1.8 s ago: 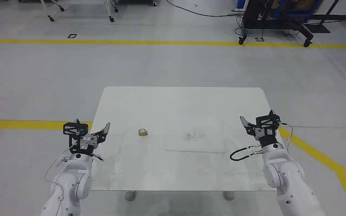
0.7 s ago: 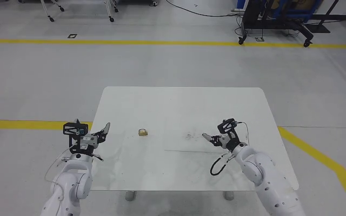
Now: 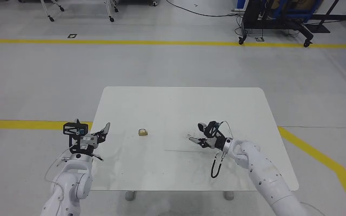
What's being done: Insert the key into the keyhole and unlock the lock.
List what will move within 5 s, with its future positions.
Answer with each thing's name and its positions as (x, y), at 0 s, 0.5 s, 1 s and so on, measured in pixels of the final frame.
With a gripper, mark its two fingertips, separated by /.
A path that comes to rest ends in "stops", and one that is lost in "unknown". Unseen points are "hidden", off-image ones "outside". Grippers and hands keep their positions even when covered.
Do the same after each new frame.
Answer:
small silver key: (189, 136) (189, 136) (189, 136) (189, 136) (190, 131) (192, 125) (196, 124) (194, 124) (187, 123) (181, 124) (177, 125)
robot's left gripper: (78, 120)/(113, 124) (78, 120)/(113, 124) (78, 120)/(113, 124) (78, 120)/(113, 124) (78, 120)/(113, 124) (78, 120)/(113, 124) (78, 120)/(113, 124) (128, 115)/(148, 118) (142, 120)/(155, 120) (165, 124)/(157, 120) (167, 127)/(167, 126)
robot's right gripper: (189, 140)/(200, 124) (188, 137)/(189, 134) (187, 139)/(191, 128) (187, 137)/(189, 131) (188, 132)/(188, 132) (192, 123)/(193, 123) (197, 122)/(197, 121) (192, 123)/(192, 123) (194, 120)/(194, 120) (182, 118)/(182, 118) (178, 122)/(178, 122)

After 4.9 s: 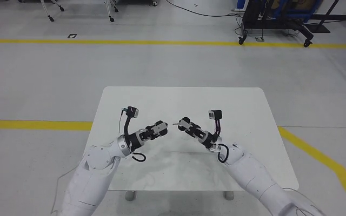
small silver key: (177, 124) (175, 128) (173, 129) (173, 129) (173, 130) (174, 130) (173, 129) (173, 128) (174, 130) (176, 138) (178, 145)
robot's left gripper: (166, 126)/(165, 125) (170, 128)/(173, 128) (171, 130)/(175, 130) (172, 129)/(173, 129) (173, 131)/(173, 131) (171, 131)/(175, 131) (174, 131)/(174, 131) (170, 126)/(171, 126) (175, 136)/(175, 136) (178, 143)/(178, 143) (179, 146)/(179, 146)
robot's right gripper: (180, 120)/(180, 120) (177, 125)/(176, 125) (173, 128)/(173, 128) (174, 128)/(174, 128) (175, 128)/(175, 128) (176, 127)/(176, 127) (176, 127)/(176, 127) (181, 128)/(175, 128) (189, 146)/(191, 135) (186, 149)/(186, 141) (183, 148)/(182, 143)

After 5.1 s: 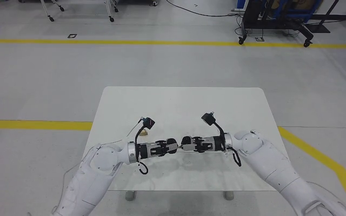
brass padlock: (143, 132) (143, 132) (143, 132) (143, 132) (143, 132) (143, 132) (143, 133) (144, 135) (146, 134) (148, 123) (151, 115)
small silver key: (179, 147) (179, 147) (180, 145) (187, 136) (189, 134) (189, 134) (189, 134) (189, 134) (188, 132) (187, 126) (186, 122)
robot's left gripper: (179, 146)/(179, 146) (179, 146)/(179, 146) (178, 145)/(179, 145) (167, 127)/(172, 131) (150, 119)/(161, 124) (134, 119)/(150, 135) (143, 128)/(149, 135) (145, 132)/(146, 133) (148, 129)/(148, 129) (148, 124)/(148, 125) (153, 108)/(153, 108)
robot's right gripper: (183, 148)/(182, 143) (182, 148)/(181, 146) (181, 147)/(181, 147) (186, 140)/(186, 140) (191, 135)/(191, 135) (191, 135)/(191, 135) (191, 135)/(191, 135) (191, 135)/(191, 135) (191, 135)/(191, 135) (191, 135)/(191, 135) (188, 122)/(188, 122)

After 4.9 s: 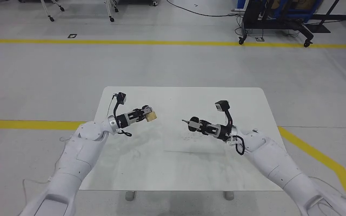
brass padlock: (150, 114) (152, 118) (157, 116) (160, 119) (163, 122) (166, 125) (169, 128) (169, 129) (169, 129) (171, 126) (172, 125)
small silver key: (186, 122) (183, 123) (175, 120) (177, 121) (179, 123) (178, 126) (177, 129) (175, 129) (175, 129) (177, 126) (178, 125)
robot's left gripper: (153, 109)/(153, 109) (157, 114)/(157, 114) (161, 111)/(161, 111) (165, 112)/(165, 112) (168, 121)/(168, 121) (169, 125)/(169, 125) (173, 127)/(173, 127) (173, 127)/(173, 126) (176, 127)/(176, 127) (175, 124)/(175, 124) (176, 124)/(176, 124)
robot's right gripper: (188, 123)/(188, 123) (183, 125)/(183, 125) (176, 120)/(176, 120) (177, 118)/(177, 118) (181, 124)/(181, 124) (177, 131)/(177, 131) (176, 131)/(176, 131) (176, 130)/(176, 129) (177, 129)/(177, 129) (180, 124)/(180, 124) (182, 124)/(182, 124)

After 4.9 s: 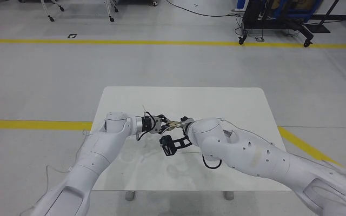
brass padlock: (172, 125) (172, 125) (174, 125) (174, 125) (172, 124) (172, 124) (168, 119) (167, 116) (169, 116) stops
small silver key: (178, 125) (178, 126) (179, 126) (178, 125) hidden hidden hidden (174, 117) hidden hidden hidden
robot's left gripper: (176, 123)/(176, 123) (177, 124)/(177, 124) (178, 124)/(178, 124) (178, 124)/(178, 124) (178, 124)/(178, 123) (178, 123)/(178, 123) (175, 122)/(175, 122) (170, 112)/(170, 112) (171, 110)/(171, 110) (174, 114)/(174, 114) (171, 110)/(171, 110)
robot's right gripper: (182, 125)/(182, 124) (184, 125)/(184, 125) (184, 125)/(183, 125) (182, 125)/(181, 125) (180, 126)/(180, 126) (183, 130)/(179, 121) (176, 130)/(174, 115) (179, 126)/(179, 125) (178, 130)/(178, 130) (176, 127)/(176, 127) (175, 123)/(176, 120)

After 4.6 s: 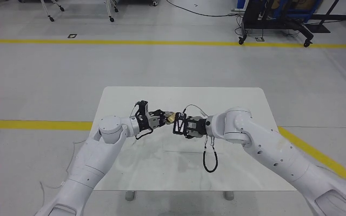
small silver key: hidden hidden (178, 115) (178, 116) (177, 117) (177, 118) (177, 119) (176, 118) (176, 118) (178, 118) (178, 122)
robot's left gripper: (175, 115)/(175, 114) (171, 109)/(171, 109) (171, 111)/(171, 111) (172, 113)/(172, 113) (172, 114)/(172, 113) (173, 113)/(173, 113) (172, 111)/(172, 111) (170, 110)/(170, 110) (172, 111)/(172, 111) (172, 110)/(172, 110) (166, 106)/(166, 106)
robot's right gripper: (176, 127)/(176, 127) (178, 124)/(180, 112) (183, 127)/(189, 102) (181, 119)/(184, 106) (179, 118)/(180, 112) (179, 118)/(179, 118) (178, 121)/(178, 120) (178, 124)/(183, 112) (176, 120)/(177, 117) stops

